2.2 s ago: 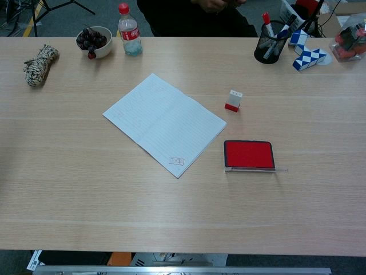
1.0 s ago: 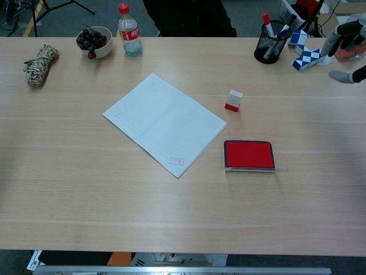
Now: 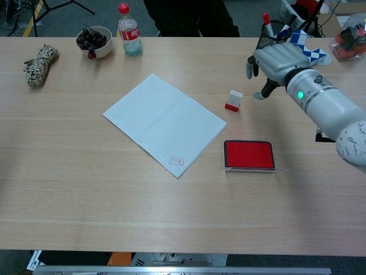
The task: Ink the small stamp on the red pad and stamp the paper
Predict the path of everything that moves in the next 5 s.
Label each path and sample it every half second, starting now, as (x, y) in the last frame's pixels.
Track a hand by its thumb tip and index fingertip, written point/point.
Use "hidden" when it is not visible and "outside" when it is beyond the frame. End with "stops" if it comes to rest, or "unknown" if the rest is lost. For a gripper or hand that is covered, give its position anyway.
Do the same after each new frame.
small white and red stamp: (233, 101) (233, 101) (234, 100) (234, 100) (234, 100) (234, 100) (234, 98) (241, 102) (250, 121) (253, 144) (250, 148)
five-fingered robot hand: (254, 95)/(249, 78) (242, 100)/(238, 84) (238, 101)/(235, 86) (237, 101)/(235, 86) (235, 101)/(234, 89) (235, 101)/(235, 92) (234, 99)/(234, 90) (243, 104)/(240, 94) (253, 121)/(248, 113) (256, 146)/(250, 137) (253, 149)/(248, 142)

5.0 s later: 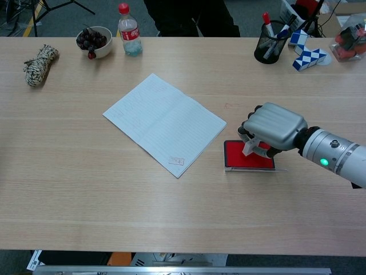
small white and red stamp: (250, 148) (251, 151) (252, 146) (242, 128) (220, 110) (213, 118) (212, 121) (211, 121) (210, 121) (209, 121) (211, 118)
five-fingered robot hand: (253, 149)/(248, 142) (254, 152)/(249, 145) (255, 148)/(250, 141) (245, 131)/(240, 123) (223, 111)/(218, 103) (216, 118)/(210, 110) (214, 121)/(208, 114) (213, 122)/(207, 115) (212, 123)/(206, 115) (212, 123)/(206, 116) (214, 120)/(209, 112)

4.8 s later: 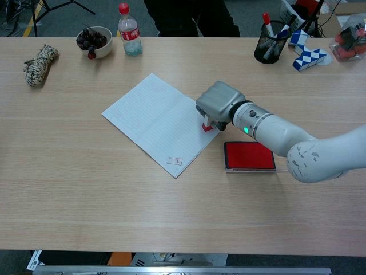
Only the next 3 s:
small white and red stamp: (209, 121) (214, 113) (243, 100) (252, 105) (249, 110) stops
five-fingered robot hand: (212, 123)/(206, 116) (217, 115)/(212, 107) (246, 102)/(241, 93) (255, 107)/(251, 99) (254, 110)/(252, 103) (262, 102)/(256, 91) (326, 72)/(323, 61)

